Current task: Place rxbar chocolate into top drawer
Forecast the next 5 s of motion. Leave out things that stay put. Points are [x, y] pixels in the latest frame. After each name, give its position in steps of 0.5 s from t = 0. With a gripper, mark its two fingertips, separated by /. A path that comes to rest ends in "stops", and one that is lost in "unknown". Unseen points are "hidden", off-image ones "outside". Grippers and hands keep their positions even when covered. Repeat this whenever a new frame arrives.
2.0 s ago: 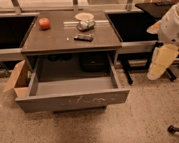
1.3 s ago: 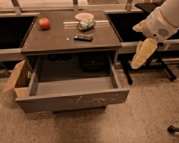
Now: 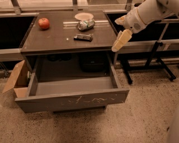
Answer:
dark-wrapped rxbar chocolate: [84, 38] [84, 38] [84, 38] [84, 38] [84, 38] [84, 38] [84, 38] [83, 38] [83, 39] [82, 38] [79, 36]
robot gripper: [114, 50]/[116, 21] [107, 48]/[110, 21] [103, 46]/[106, 21] [95, 45]/[100, 23] [86, 45]/[93, 25] [85, 45]/[92, 26] [80, 44]/[89, 27] [79, 43]/[85, 30] [77, 41]/[82, 33] [77, 40]/[81, 34] [75, 37]/[77, 31]

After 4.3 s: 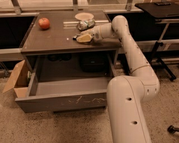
dark-wrapped rxbar chocolate: [83, 39] [81, 37] [76, 34] [76, 34] [73, 38] [70, 42] [70, 43] [69, 47] [68, 57] [68, 66] [67, 72]
robot gripper: [77, 40]/[81, 33] [76, 38]/[79, 32] [72, 34]/[74, 28] [71, 35]/[73, 28] [69, 39]/[69, 33] [66, 44]/[66, 37] [65, 45]/[65, 38] [65, 49]/[65, 42] [63, 61]/[63, 53] [63, 70]/[63, 62] [63, 74]/[63, 67]

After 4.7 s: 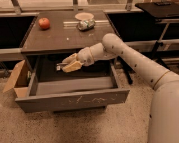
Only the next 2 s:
dark-wrapped rxbar chocolate: [68, 66] [67, 74] [67, 80] [68, 83] [70, 82]
robot gripper: [63, 70]/[63, 62] [63, 77]/[63, 69] [63, 82]/[64, 75] [64, 84]/[65, 78] [66, 83]/[67, 77]

